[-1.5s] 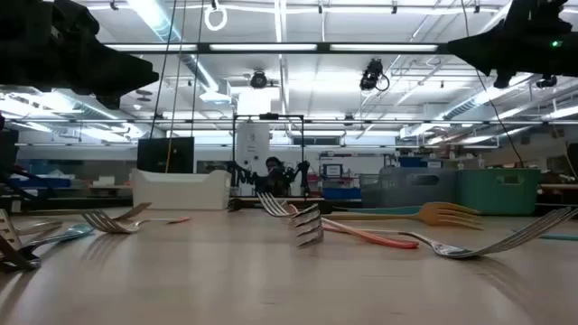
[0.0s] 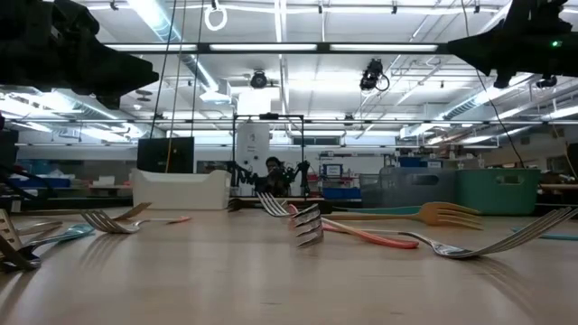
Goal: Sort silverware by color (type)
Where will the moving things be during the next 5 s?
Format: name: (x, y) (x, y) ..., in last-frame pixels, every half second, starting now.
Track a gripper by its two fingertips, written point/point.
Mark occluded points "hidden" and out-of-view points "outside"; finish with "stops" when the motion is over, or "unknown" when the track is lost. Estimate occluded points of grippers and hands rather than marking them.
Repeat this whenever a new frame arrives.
robot's left gripper: (158, 78)/(153, 69) (158, 78)/(153, 69) (158, 75)/(153, 60) (155, 58)/(148, 40) (151, 18)/(143, 1) (167, 49)/(168, 38) (189, 68)/(193, 60) (206, 79)/(211, 73) (206, 80)/(211, 75) (203, 86)/(209, 81) (203, 86)/(209, 82)
robot's right gripper: (447, 46)/(448, 48) (447, 46)/(448, 48) (447, 46)/(448, 48) (449, 36)/(449, 40) (435, 54)/(435, 57) (402, 80)/(403, 83) (368, 93)/(369, 95) (353, 132)/(354, 133) (348, 174)/(349, 174) (348, 202)/(350, 200) (342, 216)/(344, 213)

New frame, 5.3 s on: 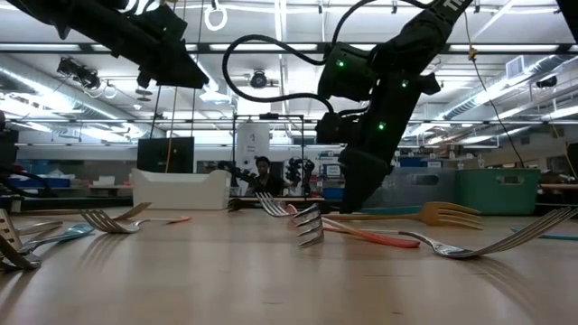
fork with teal handle: (363, 209) (362, 207) (354, 183) (354, 151) (372, 137) (381, 149) (390, 164) (396, 172) (399, 183) (402, 193) hidden
robot's right gripper: (345, 217)/(346, 216) (350, 211)/(350, 210) (343, 186)/(343, 186) (343, 151)/(343, 151) (363, 136)/(363, 136) (379, 153)/(380, 153) (390, 171)/(390, 171) (396, 176)/(396, 175) (401, 179)/(402, 179) (400, 183)/(406, 181) (385, 162)/(391, 162)

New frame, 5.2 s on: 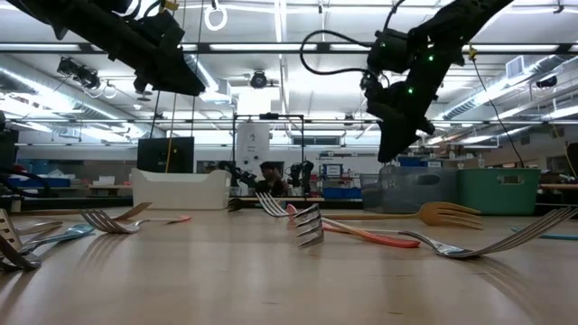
robot's left gripper: (199, 94)/(205, 90) (199, 94)/(205, 90) (200, 91)/(206, 87) (202, 88)/(208, 84) (202, 88)/(208, 84) (206, 115)/(212, 112) (218, 153)/(226, 150) (219, 177)/(230, 178) (223, 190)/(235, 192) (224, 206)/(236, 209) (227, 210)/(228, 210)
robot's right gripper: (379, 160)/(384, 160) (368, 151)/(370, 152) (375, 145)/(375, 147) (343, 127)/(343, 129) (300, 133)/(301, 133) (293, 144)/(293, 144) (309, 122)/(311, 122) (308, 120)/(309, 121) (302, 116)/(303, 117) (298, 115)/(299, 115) (305, 123)/(305, 123)

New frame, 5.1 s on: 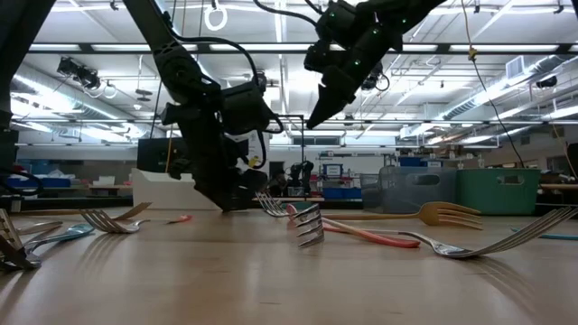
fork with teal handle: (279, 205) (294, 181) (319, 157) (331, 140) (336, 128) (339, 127) (345, 121) (350, 104) (354, 102) (359, 100) (364, 101)
robot's left gripper: (226, 210)/(226, 210) (245, 179)/(245, 180) (271, 161)/(271, 161) (282, 147)/(283, 147) (286, 141)/(287, 141) (287, 138)/(291, 139) (274, 126)/(279, 131) (257, 124)/(263, 129) (255, 95)/(261, 97) (260, 98)/(264, 100) (249, 83)/(254, 85)
robot's right gripper: (309, 126)/(309, 127) (319, 132)/(318, 133) (318, 131)/(317, 129) (328, 135)/(327, 132) (334, 134)/(333, 132) (335, 134)/(335, 134) (345, 126)/(345, 126) (351, 110)/(351, 110) (355, 108)/(355, 108) (356, 105)/(356, 104) (361, 106)/(361, 106)

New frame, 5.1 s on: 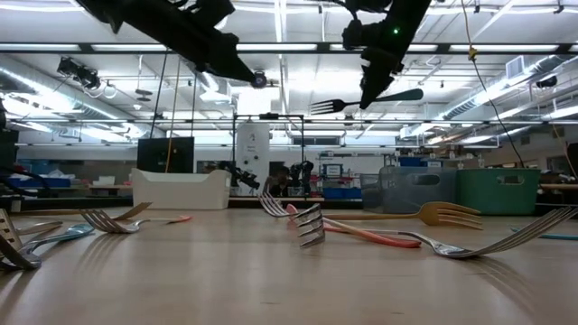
fork with teal handle: (366, 102) (374, 109) (378, 127) (382, 145) (388, 160) (393, 161) (389, 151) (378, 132) (367, 112) (355, 88) (360, 100)
robot's left gripper: (250, 79)/(255, 80) (249, 75)/(254, 76) (249, 75)/(254, 77) (248, 77)/(253, 79) (248, 78)/(253, 80) (247, 79)/(252, 81) (246, 82)/(251, 84) (270, 66)/(274, 63) (301, 86)/(306, 80) (329, 90)/(334, 84) (329, 93)/(334, 86)
robot's right gripper: (364, 108)/(364, 108) (371, 115)/(371, 115) (374, 136)/(374, 136) (379, 149)/(380, 149) (385, 164)/(385, 164) (392, 171)/(392, 171) (391, 159)/(391, 159) (379, 147)/(379, 147) (357, 112)/(357, 113) (345, 89)/(345, 90) (348, 98)/(348, 99)

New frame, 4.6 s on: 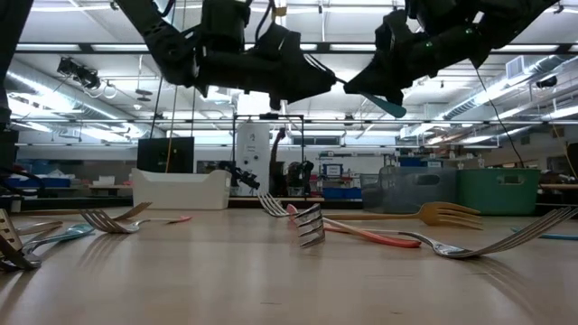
fork with teal handle: (355, 87) (361, 103) (379, 133) (388, 151) (395, 167) (401, 181) (406, 189) (411, 195) hidden hidden hidden
robot's left gripper: (331, 87)/(336, 80) (329, 95)/(334, 89) (331, 95)/(335, 88) (331, 100)/(335, 93) (322, 95)/(325, 89) (320, 92)/(323, 85) (319, 95)/(322, 88) (318, 98)/(321, 91) (300, 125)/(303, 121) (277, 139)/(280, 135) (284, 132)/(286, 127)
robot's right gripper: (345, 88)/(345, 89) (352, 107)/(352, 107) (371, 134)/(371, 134) (381, 150)/(381, 150) (391, 167)/(392, 167) (396, 187)/(397, 188) (399, 190)/(402, 191) (389, 177)/(394, 180) (379, 155)/(383, 159) (368, 142)/(372, 146) (375, 144)/(378, 148)

